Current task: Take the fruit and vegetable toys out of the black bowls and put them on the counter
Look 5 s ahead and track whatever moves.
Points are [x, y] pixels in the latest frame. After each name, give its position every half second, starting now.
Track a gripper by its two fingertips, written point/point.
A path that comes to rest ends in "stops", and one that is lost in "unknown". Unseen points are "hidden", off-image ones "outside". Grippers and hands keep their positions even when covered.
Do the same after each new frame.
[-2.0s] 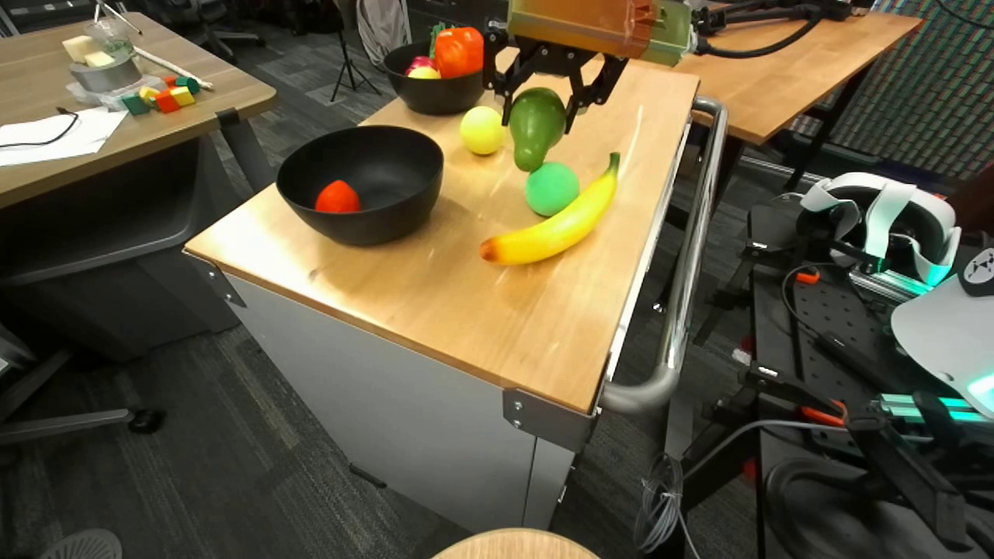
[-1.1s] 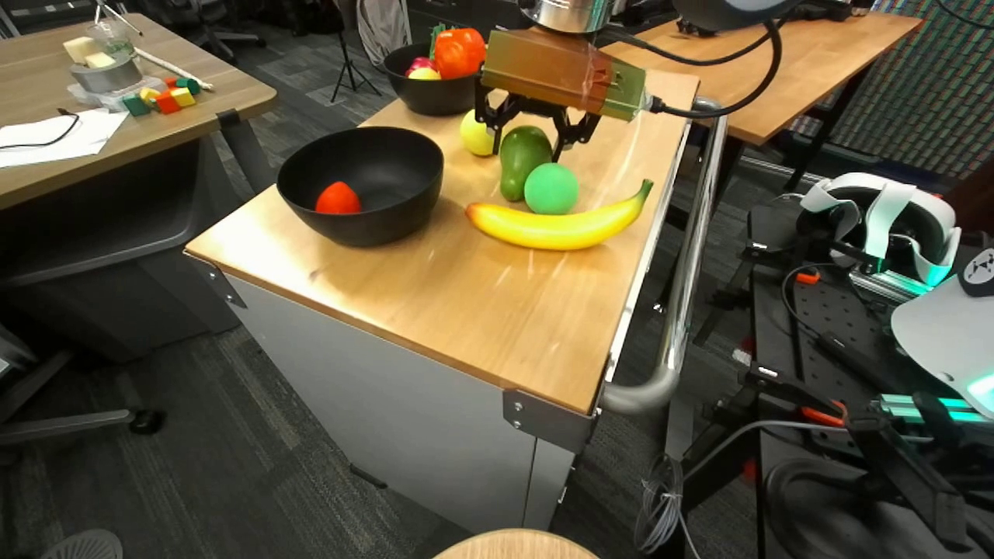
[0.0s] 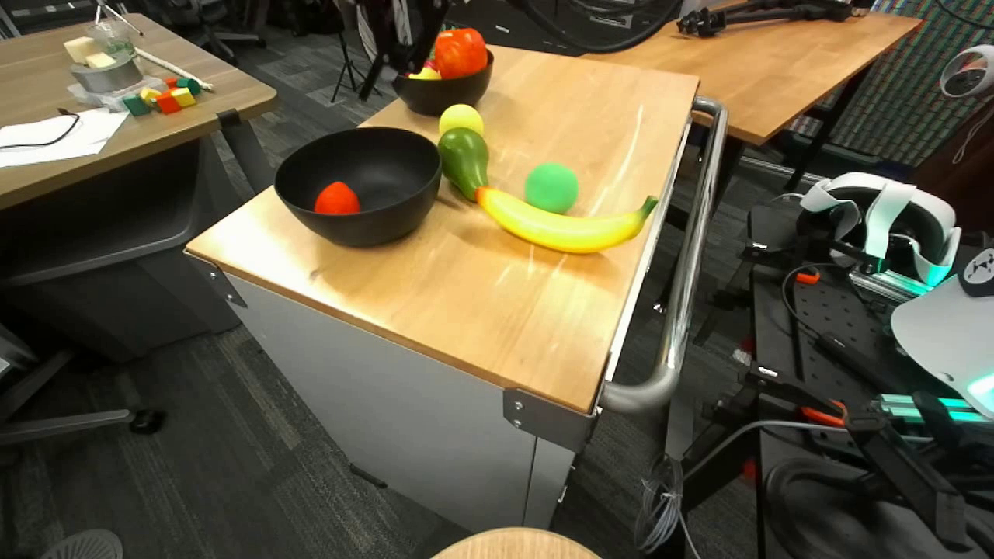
red toy strawberry: [335, 203] [335, 203] [335, 203] [335, 203] [339, 211] [360, 216] [367, 215] [354, 215] [341, 216] [331, 150] [377, 47]
gripper: [360, 97]/[257, 35] [361, 139]/[280, 107] [402, 159]/[330, 144] [396, 176]/[346, 170] [389, 202]/[348, 200] [386, 217]/[339, 217] [386, 208]/[323, 206] [382, 220]/[313, 216] [365, 224]/[317, 221] [353, 196]/[301, 193] [406, 54]/[350, 45]

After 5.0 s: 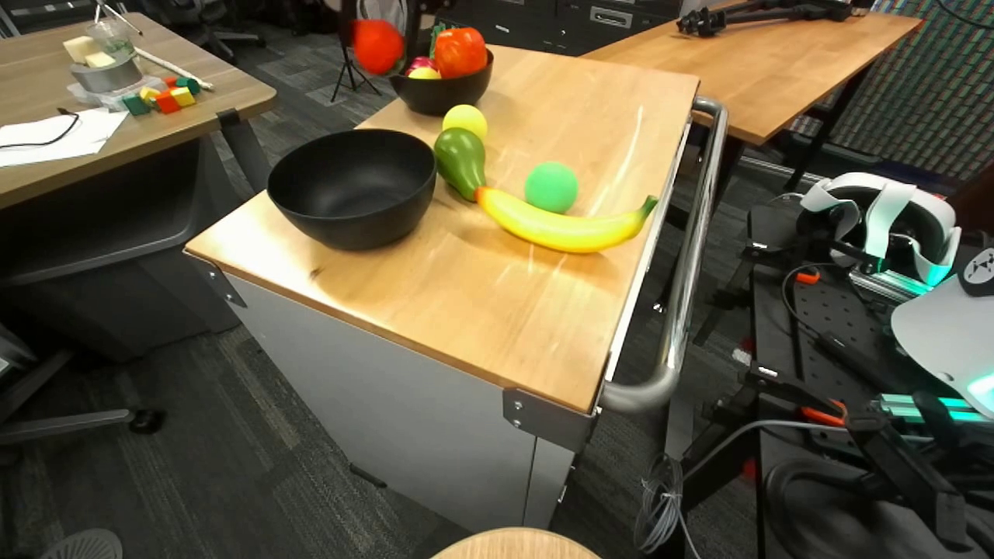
red toy strawberry: [377, 47] [504, 85] [541, 111] [555, 134] [566, 155] stops
gripper: [406, 54]/[350, 45] [538, 88]/[496, 87] [558, 112]/[521, 115] [571, 142]/[527, 153] [536, 68]/[469, 65] [525, 44]/[456, 34] outside [482, 31]/[418, 14] [473, 44]/[414, 29] [489, 59]/[434, 48] [491, 60]/[446, 52]

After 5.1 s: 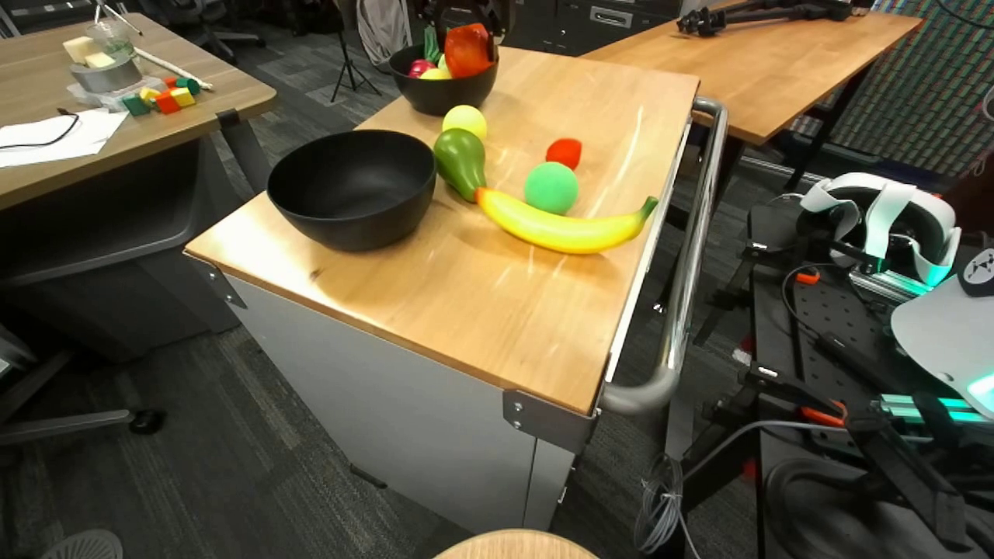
red toy bell pepper: [469, 51] [465, 3] hidden [575, 9] [584, 38] [581, 68] [597, 82] [604, 90] [608, 92] [613, 89] [619, 87]
gripper: [491, 58]/[446, 51] outside outside outside [611, 32]/[557, 41] [615, 49]/[555, 62] [589, 25]/[527, 32] [546, 14]/[483, 12] [579, 2]/[513, 15] outside outside

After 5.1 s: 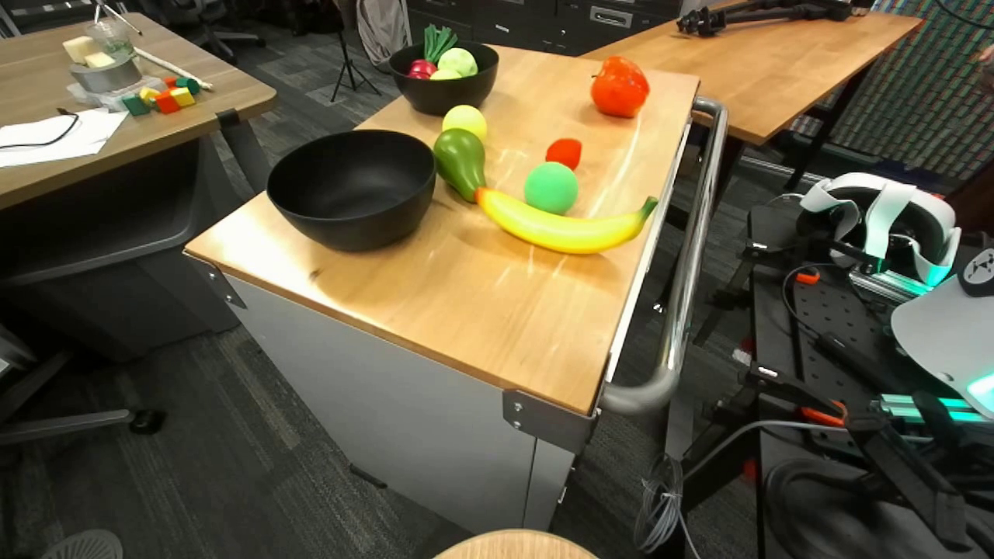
yellow toy lemon: [446, 84] [446, 84] [446, 84] [446, 83] [446, 77] [446, 71] [446, 67] hidden [548, 33] [543, 58] [543, 64]
gripper: outside [484, 18]/[425, 7] [466, 54]/[415, 40] [467, 84]/[414, 73] [464, 93]/[419, 85] [457, 96]/[428, 92] [473, 47]/[444, 39] outside [564, 34]/[539, 26] [558, 70]/[529, 64] [558, 16]/outside

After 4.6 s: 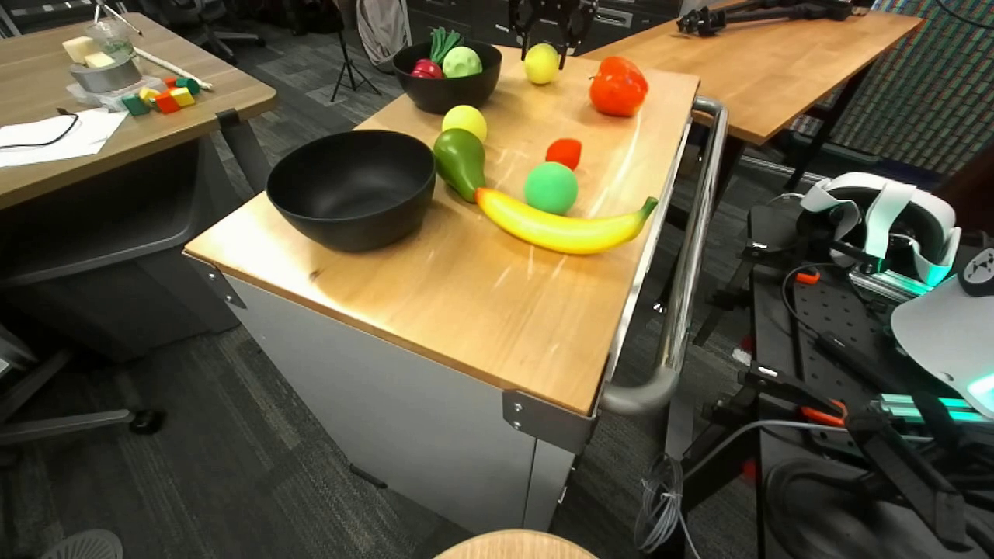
pale green toy cabbage: [461, 65] [461, 65] [461, 65] [461, 65] [460, 64] [458, 64] [450, 54] [485, 45] [527, 35] [545, 67] [545, 89]
gripper: [560, 68]/[525, 60] [556, 0]/outside [513, 12]/outside [479, 68]/[433, 38] [473, 82]/[434, 57] [471, 82]/[445, 66] [460, 69]/[442, 58] [452, 22]/[442, 16] [526, 32]/[517, 31] [550, 74]/[540, 74] [549, 50]/[505, 48]

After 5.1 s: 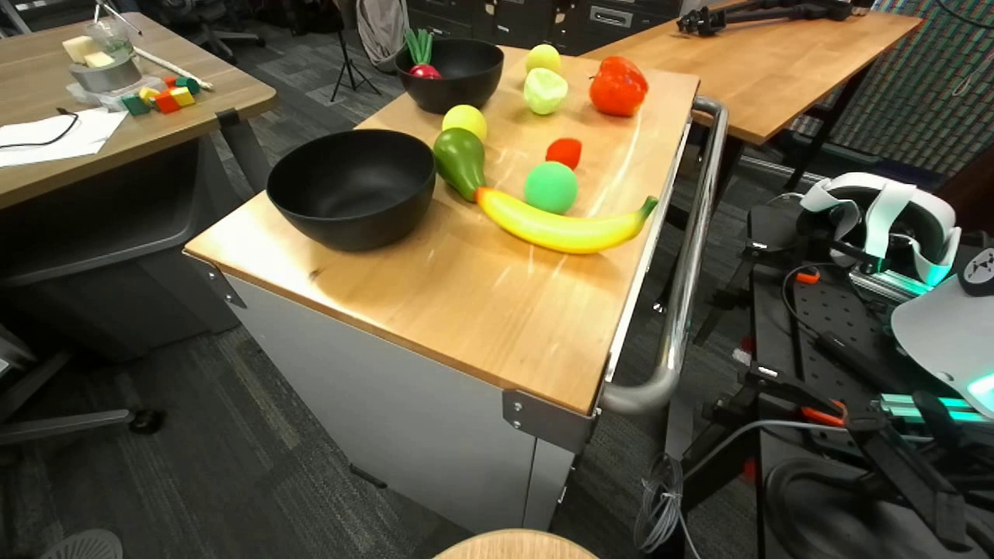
red toy radish with green leaves: [422, 61] [422, 61] [422, 61] [422, 61] [422, 61] [421, 62] [416, 62] [412, 62] [416, 56] [420, 43] [453, 61]
gripper: [544, 38]/[496, 33] outside [475, 21]/outside [456, 37]/outside [441, 64]/[400, 29] [427, 67]/[409, 52] [423, 66]/[407, 52] [407, 46]/[402, 40] [419, 38]/[417, 35] [410, 11]/[408, 9] outside

